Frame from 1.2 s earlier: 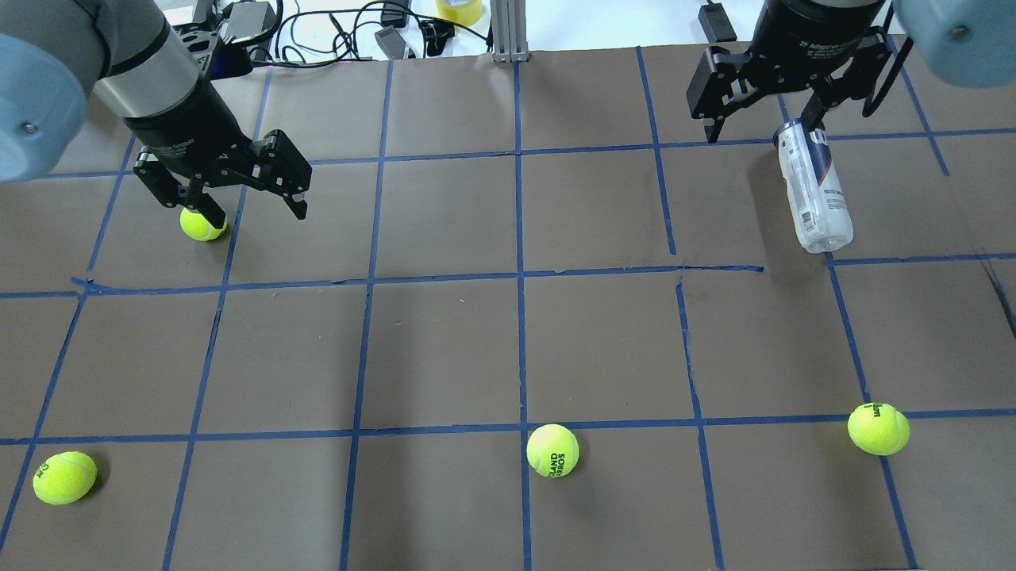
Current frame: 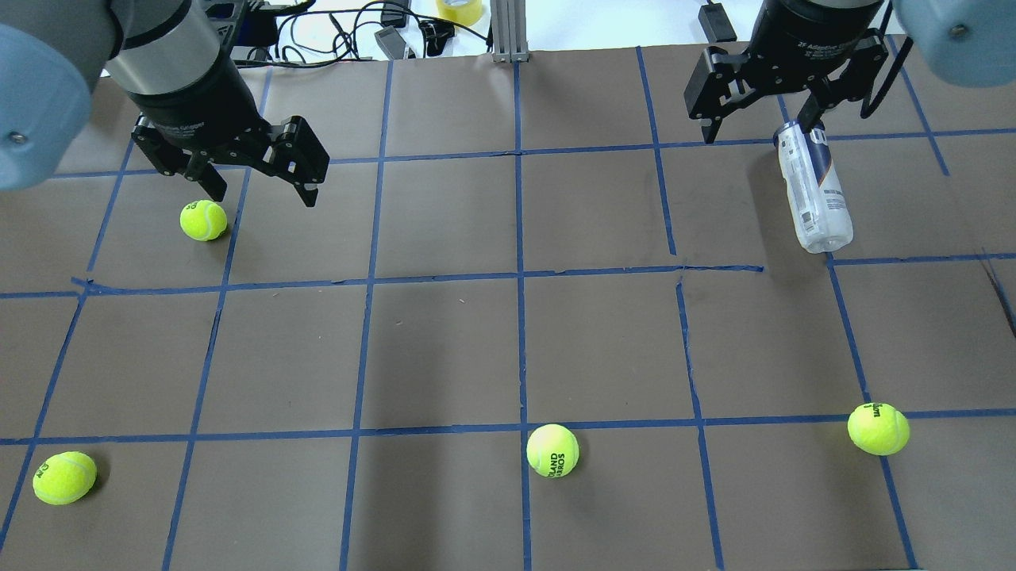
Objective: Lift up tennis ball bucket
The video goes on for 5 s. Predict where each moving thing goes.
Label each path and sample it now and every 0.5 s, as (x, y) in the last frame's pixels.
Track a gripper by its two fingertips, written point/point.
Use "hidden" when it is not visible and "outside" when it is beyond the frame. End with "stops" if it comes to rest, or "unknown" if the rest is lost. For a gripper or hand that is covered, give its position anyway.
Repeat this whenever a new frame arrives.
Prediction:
white and navy tennis ball can: (814, 186) (814, 186) (814, 186) (814, 186) (814, 186) (814, 186) (814, 186) (814, 186) (809, 181) (732, 166) (610, 163)
robot's left gripper: (226, 196)/(310, 200) (215, 202)/(300, 204) (203, 205)/(288, 205) (188, 209)/(275, 209) (185, 213)/(273, 212) (181, 211)/(269, 209) (174, 223)/(263, 220) (166, 225)/(255, 220) (165, 223)/(253, 218) stops
robot's right gripper: (710, 136)/(799, 127) (697, 119)/(784, 113) (711, 120)/(788, 118) (790, 134)/(857, 132) (797, 156)/(858, 155) (780, 178)/(835, 177) (775, 191)/(827, 189) (784, 195)/(822, 193) (774, 182)/(806, 180) (689, 168)/(722, 163) (566, 169)/(602, 165)

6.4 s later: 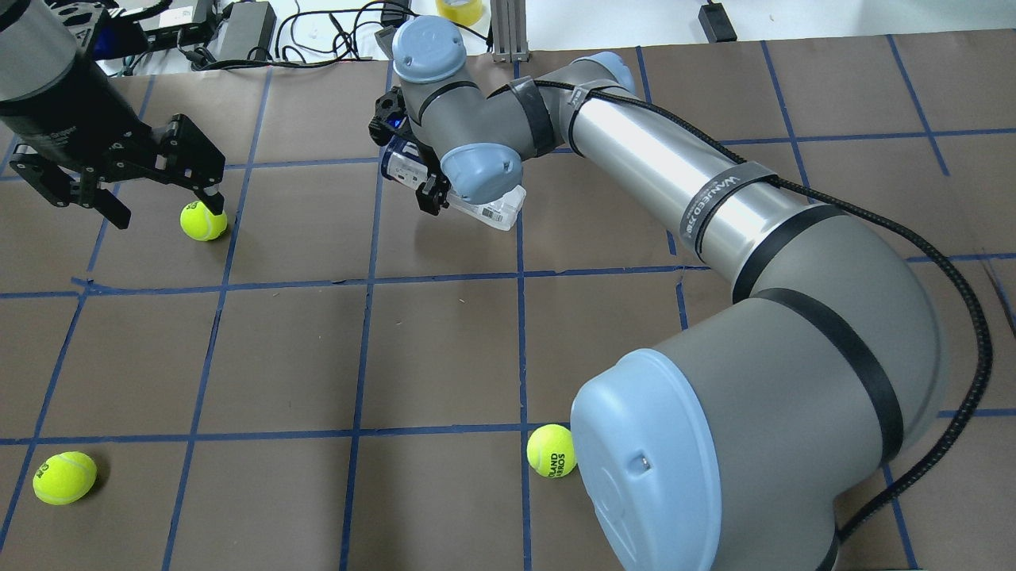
white and navy tennis ball can: (452, 182) (453, 193) (454, 203) (452, 198) (449, 184) (448, 176) (448, 179) (448, 177) (448, 178) (448, 178) (440, 159)
robot's left gripper: (131, 222)/(218, 209) (113, 221)/(199, 209) (112, 222)/(196, 209) (111, 220)/(195, 208) (126, 210)/(206, 195) (212, 183)/(274, 162) (279, 161)/(326, 137) (334, 157)/(368, 132) (369, 172)/(398, 147) (394, 184)/(421, 158) (414, 177)/(424, 165)
robot's right gripper: (444, 203)/(462, 171) (449, 221)/(447, 185) (455, 231)/(450, 189) (453, 218)/(448, 170) (496, 144)/(501, 86) (595, 92)/(639, 39) (634, 90)/(712, 64) (647, 106)/(737, 100) (650, 143)/(741, 140) (676, 114)/(767, 117) (682, 112)/(775, 115)

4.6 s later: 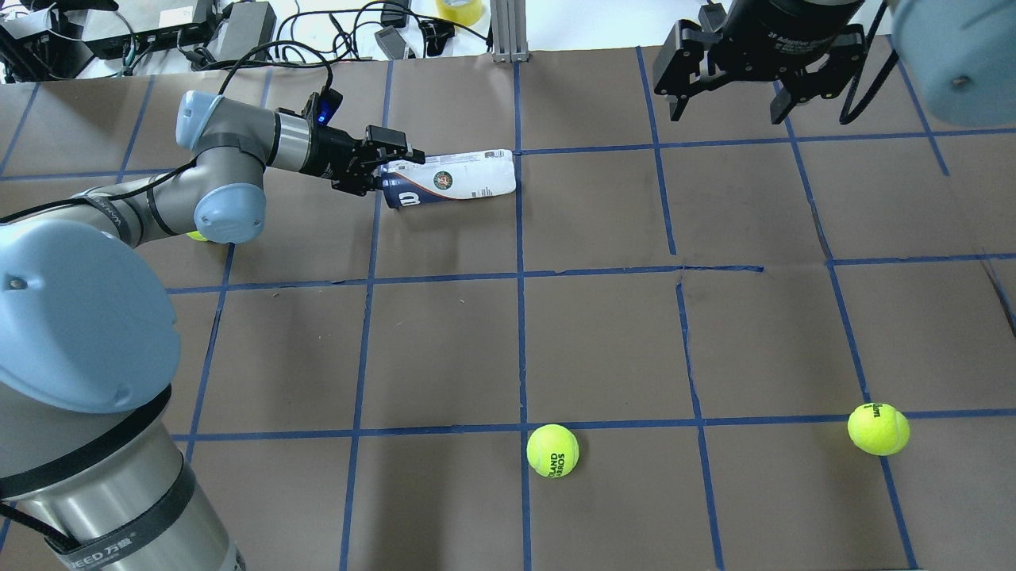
white and navy tennis ball can: (448, 178) (439, 157) (430, 136) (420, 118) (413, 134) (414, 160) (422, 169) (432, 170) stops
robot's left gripper: (397, 184)/(422, 158) (415, 174)/(423, 164) (415, 124)/(416, 123) (415, 85)/(415, 85) (422, 110)/(422, 110) (425, 143)/(425, 143) (437, 151)/(437, 151) (419, 145)/(456, 153) (390, 122)/(452, 134) (301, 96)/(377, 102) (216, 138)/(297, 137)

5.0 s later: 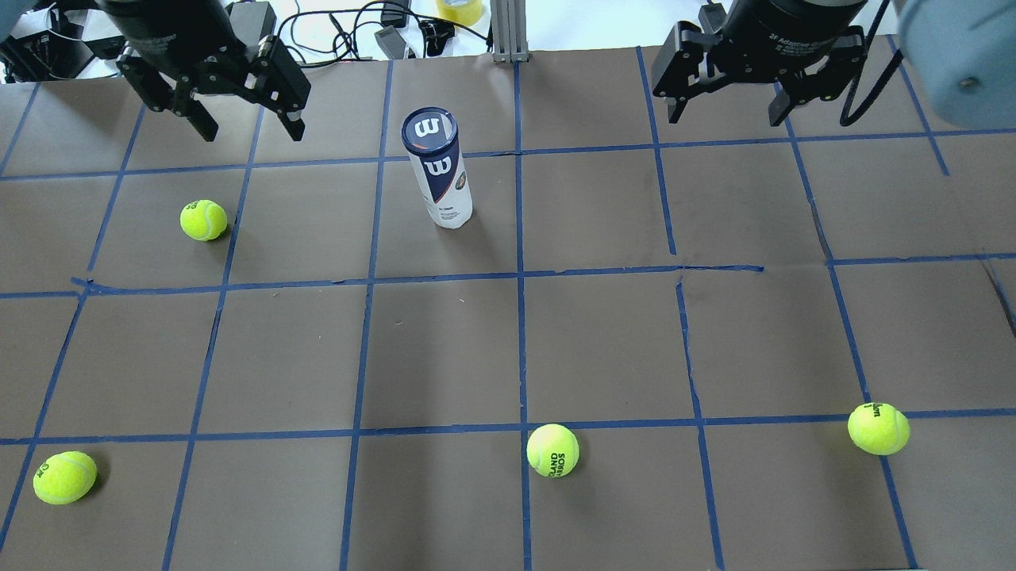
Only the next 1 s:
robot's left gripper: (218, 135)/(298, 134) (202, 175)/(282, 173) (196, 180)/(277, 178)

